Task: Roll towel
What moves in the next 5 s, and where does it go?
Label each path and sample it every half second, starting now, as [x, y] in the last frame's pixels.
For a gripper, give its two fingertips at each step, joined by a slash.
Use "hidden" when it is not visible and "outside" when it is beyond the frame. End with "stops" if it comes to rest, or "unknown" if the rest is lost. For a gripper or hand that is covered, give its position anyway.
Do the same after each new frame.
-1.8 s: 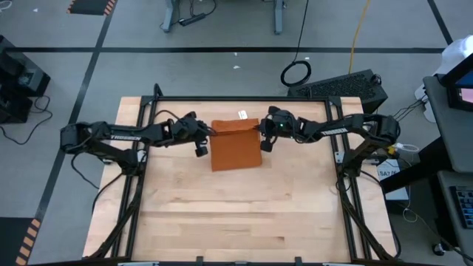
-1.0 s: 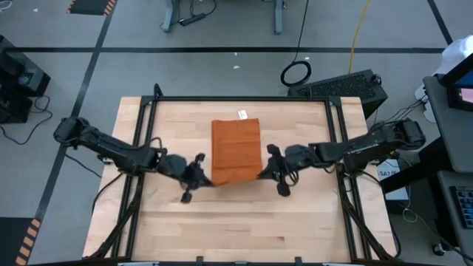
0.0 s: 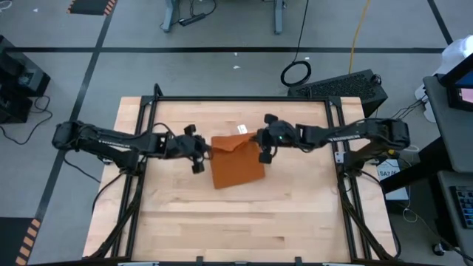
orange towel: [237, 160] [239, 156] [236, 153] [234, 150] [233, 150] [232, 150] [233, 149] [233, 149] [232, 147] stops
robot's left gripper: [212, 147]/[212, 148] [217, 142]/[217, 143] [218, 153]/[218, 154] [219, 134]/[219, 134] [223, 124]/[224, 124] [227, 120]/[227, 120] [228, 119]/[228, 120] [227, 118]/[227, 118] [226, 116]/[226, 117] [226, 116]/[226, 116] [223, 111]/[226, 118]
robot's right gripper: [250, 139]/[250, 139] [251, 141]/[251, 141] [253, 157]/[253, 157] [245, 144]/[245, 144] [252, 136]/[252, 136] [255, 136]/[255, 136] [257, 135]/[257, 135] [258, 134]/[258, 133] [258, 135]/[259, 132] stops

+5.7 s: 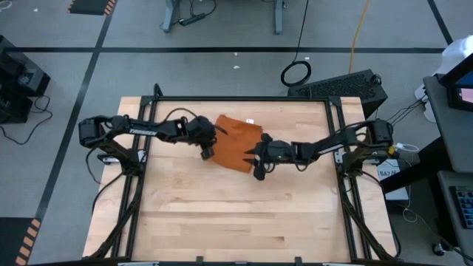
orange towel: [234, 143] [232, 143] [232, 145] [229, 146] [230, 157] stops
robot's left gripper: [213, 138]/[215, 143] [210, 149]/[211, 151] [213, 149]/[213, 152] [213, 149]/[214, 151] [221, 146]/[221, 149] [221, 146]/[222, 149] [220, 147]/[220, 150] [224, 148]/[224, 151] [215, 155]/[215, 157] [217, 156]/[217, 159] [214, 172]/[214, 172]
robot's right gripper: [243, 158]/[245, 152] [243, 163]/[243, 163] [236, 156]/[236, 156] [232, 167]/[232, 167] [233, 173]/[233, 173] [237, 148]/[237, 148] [233, 145]/[233, 145] [227, 144]/[227, 144] [224, 143]/[224, 143] [235, 158]/[235, 158] [234, 163]/[234, 163]

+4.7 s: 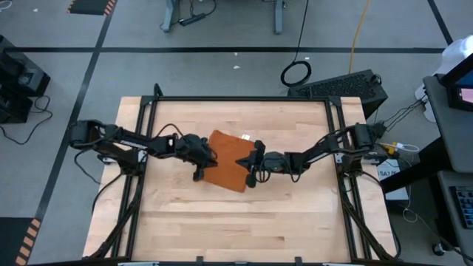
orange towel: [228, 161] [229, 159] [231, 157] [229, 160] [228, 163] [227, 167] [226, 170] [225, 174] stops
robot's left gripper: [218, 164]/[218, 166] [211, 175]/[211, 175] [208, 167]/[208, 168] [216, 165]/[216, 165] [208, 168]/[208, 168] [205, 168]/[205, 169] [213, 186]/[213, 187] [210, 193]/[210, 193] [209, 200]/[209, 201] [207, 204]/[206, 212] [205, 202]/[202, 214]
robot's right gripper: [236, 161]/[236, 161] [234, 163]/[234, 163] [233, 164]/[233, 164] [241, 162]/[241, 162] [236, 178]/[236, 178] [237, 176]/[237, 176] [249, 174]/[249, 174] [245, 187]/[245, 187] [238, 191]/[238, 191] [260, 206]/[260, 203] [267, 198]/[265, 191]

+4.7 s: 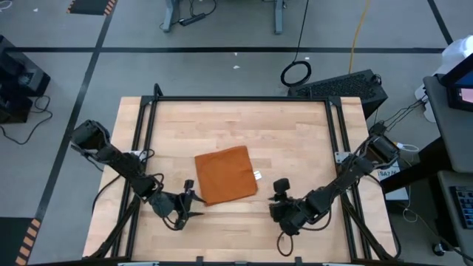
robot's left gripper: [206, 204]/[204, 215] [205, 203]/[202, 214] [204, 202]/[200, 212] [208, 203]/[204, 213] [209, 200]/[207, 206] [207, 205]/[207, 205] [203, 204]/[203, 204] [200, 199]/[200, 199] [197, 193]/[197, 193] stops
robot's right gripper: [270, 203]/[269, 199] [260, 197]/[258, 189] [256, 196]/[254, 188] [255, 196]/[252, 187] [253, 195]/[251, 189] [252, 197]/[252, 197] [248, 202]/[248, 202] [246, 198]/[246, 197] [246, 203]/[245, 194] [235, 201]/[236, 191] [236, 197]/[237, 193]

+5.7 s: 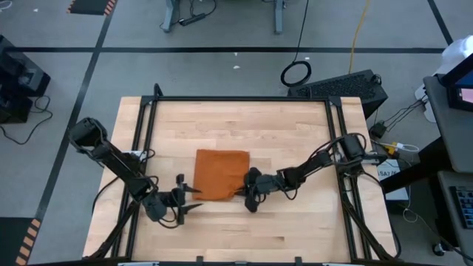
robot's left gripper: [203, 193]/[203, 205] [220, 184]/[221, 195] [226, 181]/[228, 192] [227, 184]/[230, 195] [229, 180]/[231, 188] [233, 192]/[233, 192] [234, 196]/[234, 196] [235, 196]/[235, 196] [227, 193]/[228, 204] [204, 198]/[204, 211] [204, 196]/[205, 209]
robot's right gripper: [235, 193]/[235, 192] [232, 185]/[232, 185] [231, 183]/[231, 183] [231, 183]/[231, 183] [231, 183]/[231, 183] [234, 197]/[233, 189] [239, 200]/[239, 189] [237, 197]/[237, 196] [241, 197]/[241, 197] [239, 187]/[239, 187] [237, 179]/[237, 179]

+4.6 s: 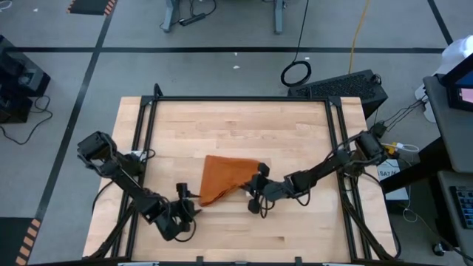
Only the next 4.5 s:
orange towel: [229, 180] [229, 177] [230, 182] [232, 199] [235, 209] stops
robot's left gripper: [201, 197]/[202, 210] [205, 195]/[207, 208] [206, 200]/[206, 201] [210, 211]/[210, 211] [214, 230]/[214, 230] [215, 224]/[215, 225] [205, 213]/[205, 214] [206, 228]/[206, 229] [207, 218]/[207, 218] [208, 217]/[208, 217]
robot's right gripper: [239, 185]/[239, 185] [237, 179]/[237, 179] [239, 188]/[239, 188] [252, 219]/[252, 219] [259, 235]/[259, 235] [261, 229]/[261, 229] [250, 220]/[250, 220] [254, 225]/[254, 225] [255, 221]/[255, 221] [255, 212]/[256, 208]

